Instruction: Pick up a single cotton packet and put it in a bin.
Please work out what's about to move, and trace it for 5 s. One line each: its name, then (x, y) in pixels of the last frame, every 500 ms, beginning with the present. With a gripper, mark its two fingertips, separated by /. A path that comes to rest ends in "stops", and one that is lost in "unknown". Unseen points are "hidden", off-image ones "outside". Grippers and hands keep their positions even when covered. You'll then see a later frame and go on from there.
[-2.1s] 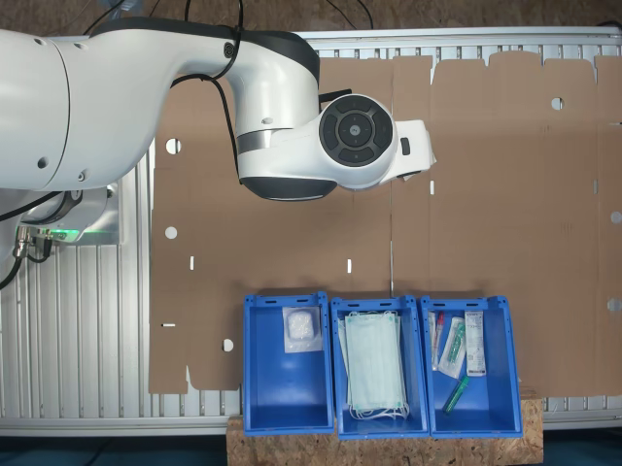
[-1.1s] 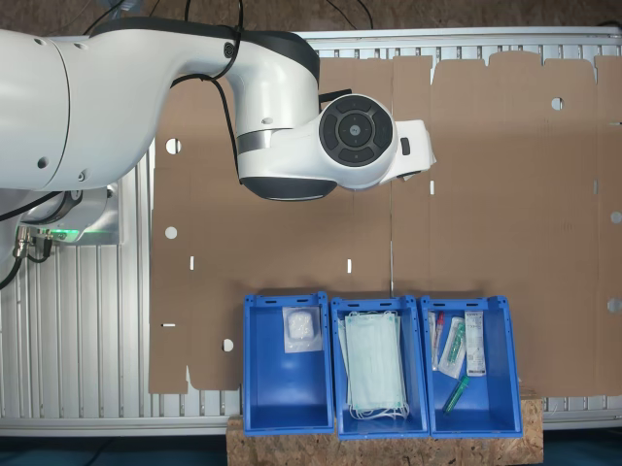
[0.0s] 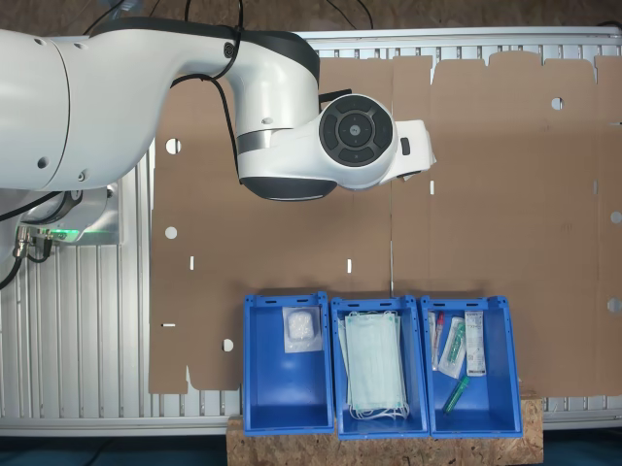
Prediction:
gripper: (386, 171)/(337, 180) (389, 171)/(340, 180) (423, 168)/(372, 177) (443, 164)/(395, 179) (444, 160)/(400, 180) (437, 151)/(399, 175) (430, 143)/(396, 169) (432, 136)/(400, 163) (425, 140)/(394, 167) stops

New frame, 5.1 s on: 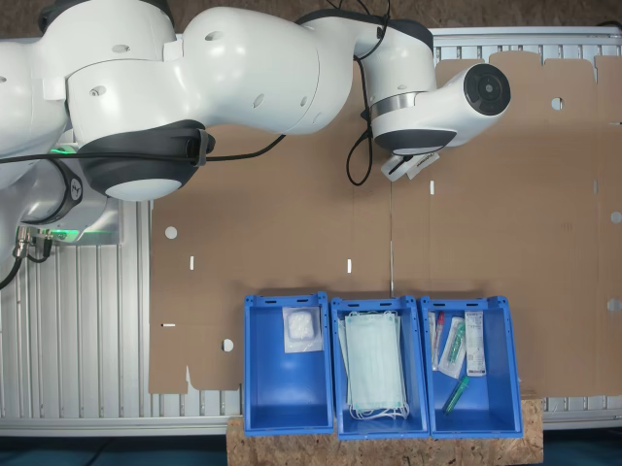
white cotton packet: (414, 152) (414, 152) (414, 152) (414, 152) (413, 152) (412, 151) (412, 150) (412, 150) (417, 147) stops
gripper: (427, 140)/(398, 167) (427, 140)/(398, 167) (427, 140)/(398, 167) (427, 140)/(398, 167) (427, 140)/(398, 167) (417, 147)/(403, 160) (414, 151)/(408, 157) (414, 151)/(408, 157) (416, 150)/(410, 155) (428, 140)/(421, 146) (423, 138)/(415, 144)

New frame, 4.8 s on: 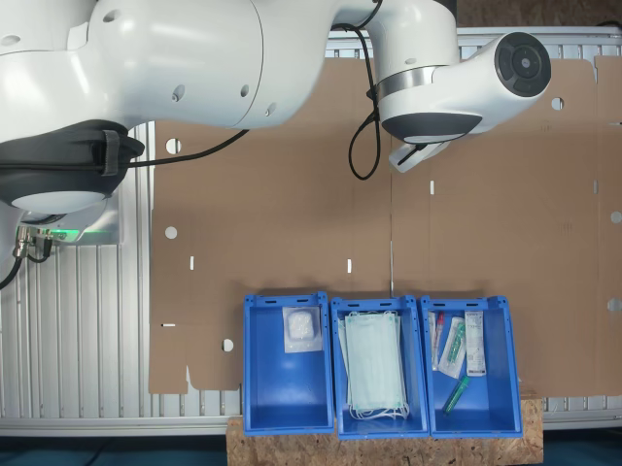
white cotton packet: (426, 139) (411, 154) (393, 186) (367, 235) hidden hidden hidden hidden hidden hidden hidden
gripper: (428, 136)/(421, 142) (413, 146)/(405, 152) (401, 178)/(392, 184) (374, 227)/(365, 232) (342, 279)/(332, 283) (325, 340)/(315, 344) (319, 372)/(309, 375) (320, 376)/(310, 380) (306, 365)/(296, 368) stops

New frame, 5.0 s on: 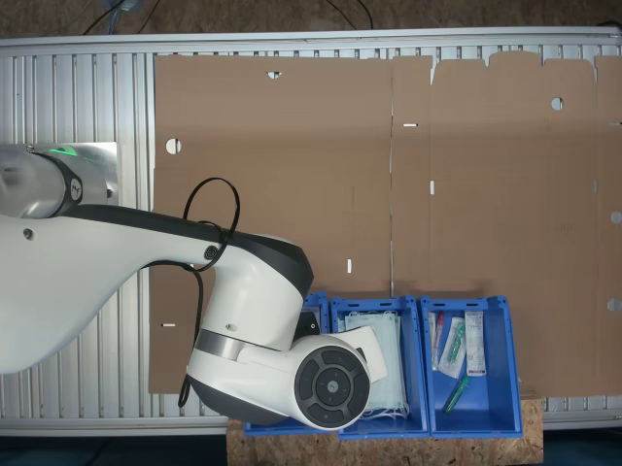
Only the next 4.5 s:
gripper: (307, 365)/(297, 368) (308, 365)/(298, 369) (309, 365)/(298, 369) (317, 362)/(291, 372) (327, 358)/(280, 377) stops

